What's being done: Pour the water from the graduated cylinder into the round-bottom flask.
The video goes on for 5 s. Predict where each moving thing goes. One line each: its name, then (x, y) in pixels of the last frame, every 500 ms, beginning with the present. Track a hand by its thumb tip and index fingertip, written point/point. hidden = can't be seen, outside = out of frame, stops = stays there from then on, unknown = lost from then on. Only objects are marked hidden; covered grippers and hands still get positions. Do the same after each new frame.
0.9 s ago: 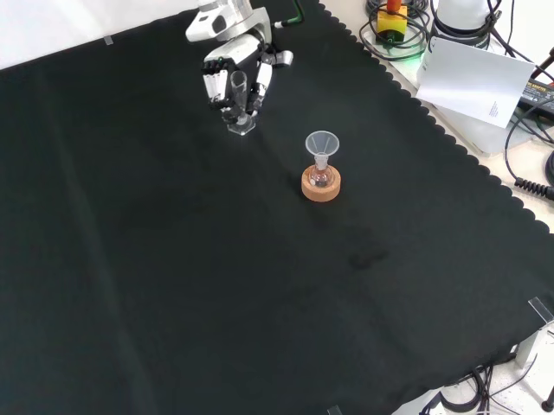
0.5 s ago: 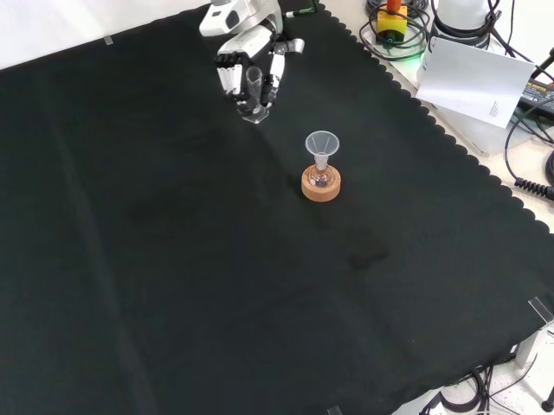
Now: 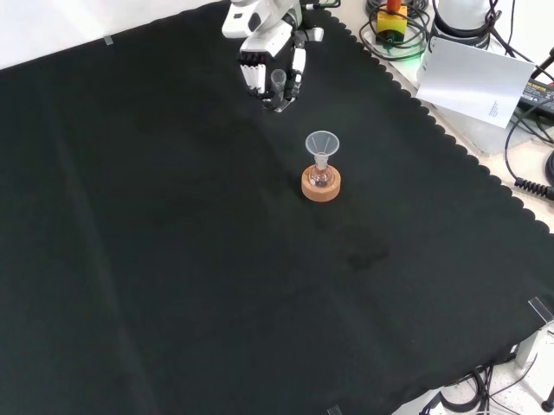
clear graduated cylinder: (278, 91) (291, 92) (304, 93) (310, 94) (313, 95) stops
white robot hand: (290, 94)/(274, 101) (302, 94)/(286, 102) (315, 93)/(297, 103) (321, 93)/(304, 104) (323, 93)/(306, 105) (323, 95)/(306, 108) stops

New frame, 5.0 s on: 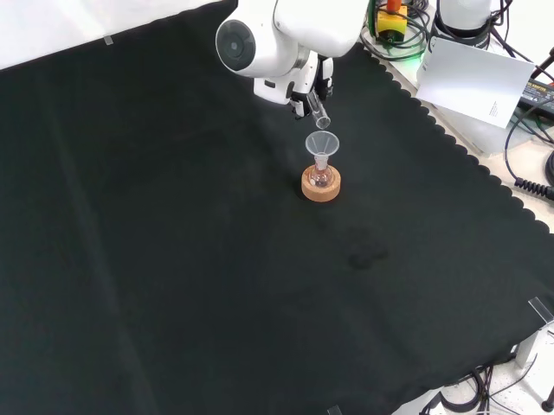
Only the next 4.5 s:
clear graduated cylinder: (314, 99) (313, 100) (313, 101) (313, 101) (312, 100) (312, 100) (315, 102) (314, 101) (309, 95) (299, 91)
white robot hand: (324, 95)/(307, 111) (323, 95)/(306, 111) (323, 95)/(306, 111) (322, 94)/(306, 110) (321, 94)/(305, 109) (322, 93)/(305, 108) (324, 94)/(308, 109) (324, 94)/(307, 108) (319, 90)/(302, 104) (310, 89)/(293, 102)

